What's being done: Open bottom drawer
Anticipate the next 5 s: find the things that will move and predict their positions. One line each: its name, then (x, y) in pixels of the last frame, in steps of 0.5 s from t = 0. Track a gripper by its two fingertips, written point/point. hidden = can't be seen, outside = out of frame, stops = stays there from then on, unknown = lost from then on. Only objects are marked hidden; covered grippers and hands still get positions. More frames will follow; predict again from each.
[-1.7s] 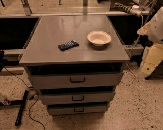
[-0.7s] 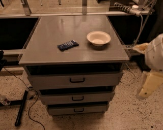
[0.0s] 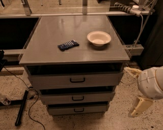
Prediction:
robot gripper with tan fingers: (124, 69)/(130, 116) (124, 71)/(129, 117) (123, 76)/(126, 119) (121, 85)/(123, 123) (119, 89)/(121, 124) (117, 91)/(119, 124) (114, 94)/(117, 125) (113, 97)/(116, 125) (112, 97)/(114, 126) (111, 98)/(113, 126) (108, 99)/(110, 126)

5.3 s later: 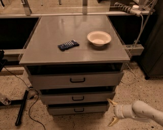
grey drawer with black handle: (78, 109) (78, 109) (78, 109) (78, 109) (78, 109) (78, 109) (78, 109) (78, 109) (78, 110) (78, 112) (78, 113)
robot gripper with tan fingers: (107, 99)/(109, 126) (103, 100)/(106, 125) (100, 102)/(103, 124) (98, 102)/(101, 124) (96, 103)/(99, 124) (96, 102)/(98, 123) (97, 102)/(98, 122) (97, 102)/(97, 120) (96, 105)/(96, 117) (96, 109)/(96, 116) (97, 112)/(97, 117)

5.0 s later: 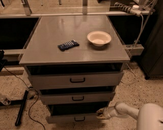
grey drawer with black handle: (78, 113) (78, 113) (78, 113) (78, 114) (78, 116) (78, 117) stops
robot gripper with tan fingers: (97, 112)/(97, 117) (97, 112)/(97, 117) (97, 111)/(98, 121) (98, 110)/(100, 126) (100, 116)/(100, 123) (101, 120)/(101, 125) (101, 120)/(101, 125) (100, 119)/(101, 126) (99, 117)/(100, 128) (100, 118)/(101, 129) (100, 119)/(101, 129)

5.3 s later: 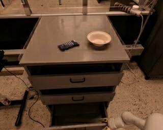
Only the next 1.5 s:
robot gripper with tan fingers: (100, 119)/(102, 129) (101, 116)/(104, 129) stops

